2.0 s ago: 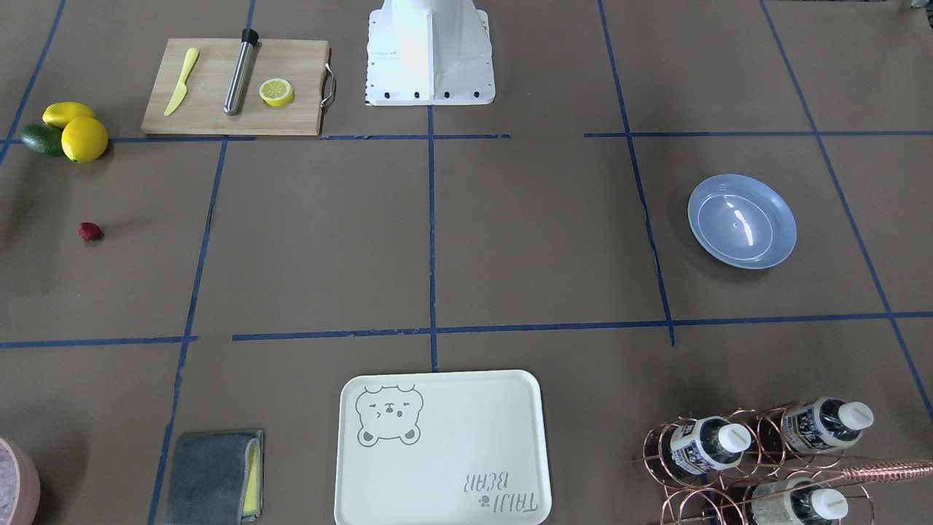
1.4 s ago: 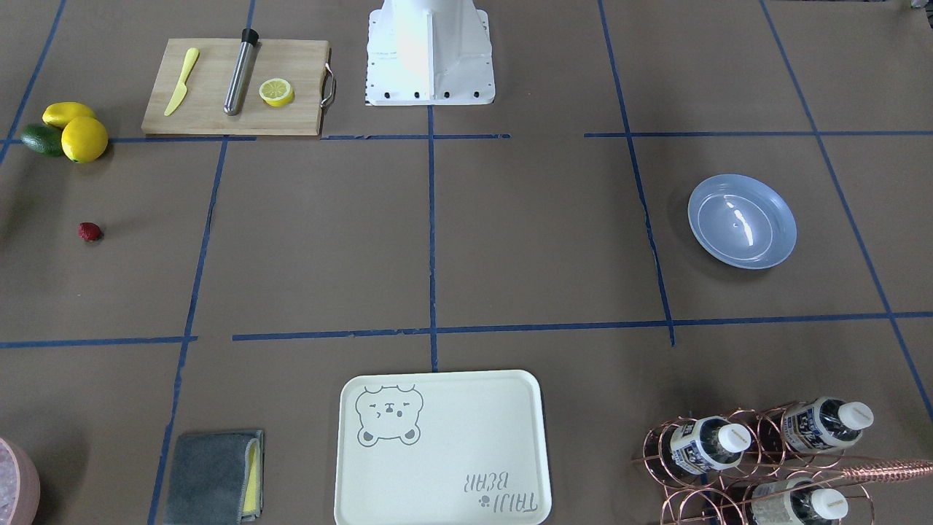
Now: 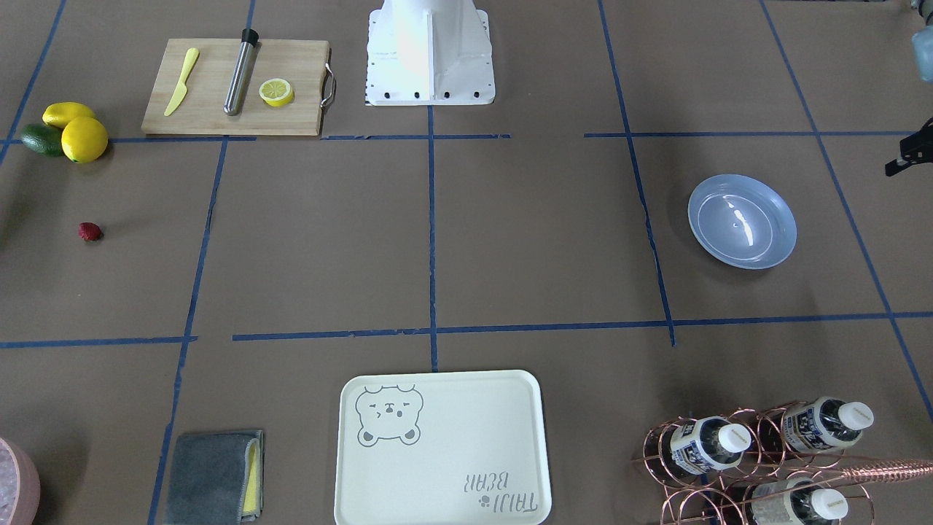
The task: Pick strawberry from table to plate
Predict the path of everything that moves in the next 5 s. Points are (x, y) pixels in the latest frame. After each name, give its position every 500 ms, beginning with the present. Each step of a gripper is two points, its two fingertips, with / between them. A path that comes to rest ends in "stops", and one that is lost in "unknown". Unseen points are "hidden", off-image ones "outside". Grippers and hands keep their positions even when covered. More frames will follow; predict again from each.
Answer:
blue plate: (742, 222) (742, 222) (742, 222) (735, 220) (728, 219) (635, 214) (536, 208) (441, 203) (433, 221) (430, 226) (429, 229)
robot's left gripper: outside/(890, 172) (866, 223)/(823, 201) (829, 240)/(789, 221) (800, 241)/(768, 227) (776, 237)/(772, 235) (733, 224)/(731, 223) (580, 208)/(578, 207) (487, 208)/(485, 208) (481, 220)/(479, 219) (479, 225)/(476, 225) (488, 221)/(458, 214)

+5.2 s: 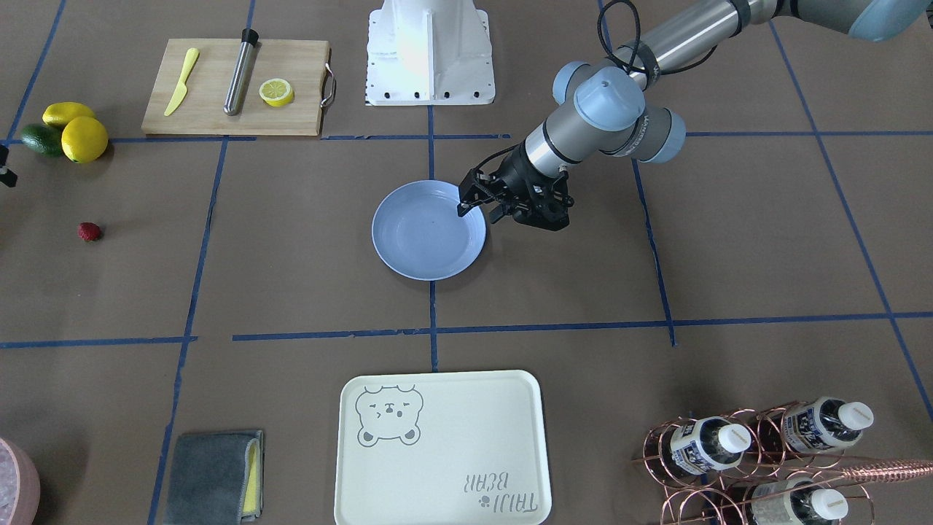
red strawberry: (90, 232) (90, 232) (90, 232) (90, 232) (90, 232) (90, 232) (134, 223) (219, 212) (343, 206) (382, 218) (420, 230)
robot's left gripper: (488, 221)/(458, 213) (492, 225)/(462, 218) (493, 226)/(463, 219) (493, 226)/(463, 219) (493, 224)/(462, 217) (493, 224)/(461, 216) (493, 222)/(462, 214) (519, 215)/(488, 206) (576, 214)/(546, 203) (642, 214)/(610, 200) (653, 213)/(620, 198)
robot's right gripper: (20, 187)/outside (73, 211)/(19, 214) (101, 235)/(53, 238) (108, 239)/(63, 242) (111, 237)/(71, 240) (103, 237)/(82, 239) (123, 226)/(105, 228) (236, 221)/(220, 221) (366, 213)/(349, 212) (435, 235)/(418, 231) (439, 240)/(423, 237)

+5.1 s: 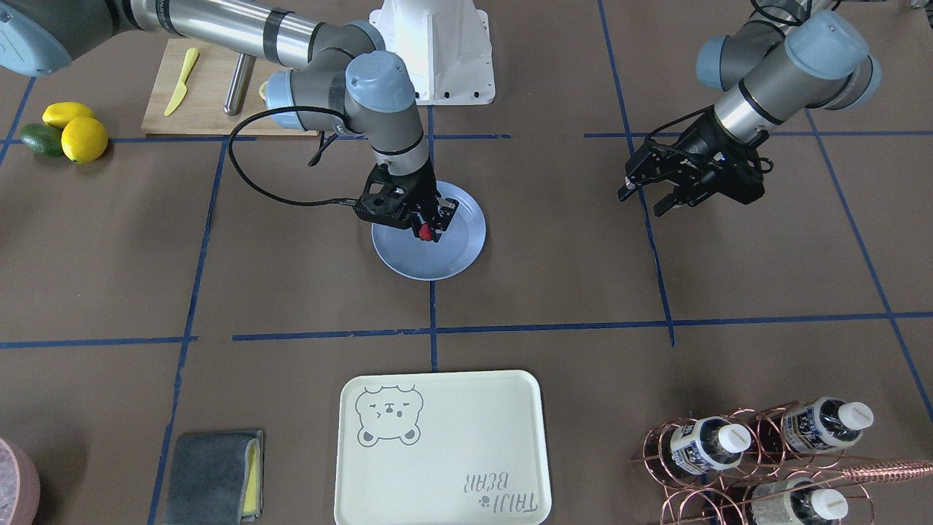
robot's left gripper: (653, 213)/(620, 198) (653, 213)/(619, 198) (655, 212)/(621, 197) (656, 213)/(622, 198) (658, 212)/(623, 197) (687, 213)/(652, 196) (782, 215)/(744, 195) outside/(879, 199) outside outside outside
robot's right gripper: (438, 241)/(423, 237) (437, 241)/(421, 237) (436, 242)/(420, 238) (450, 241)/(412, 232) (443, 232)/(398, 223) (298, 211)/(250, 206) (113, 200)/(57, 202) outside outside outside outside

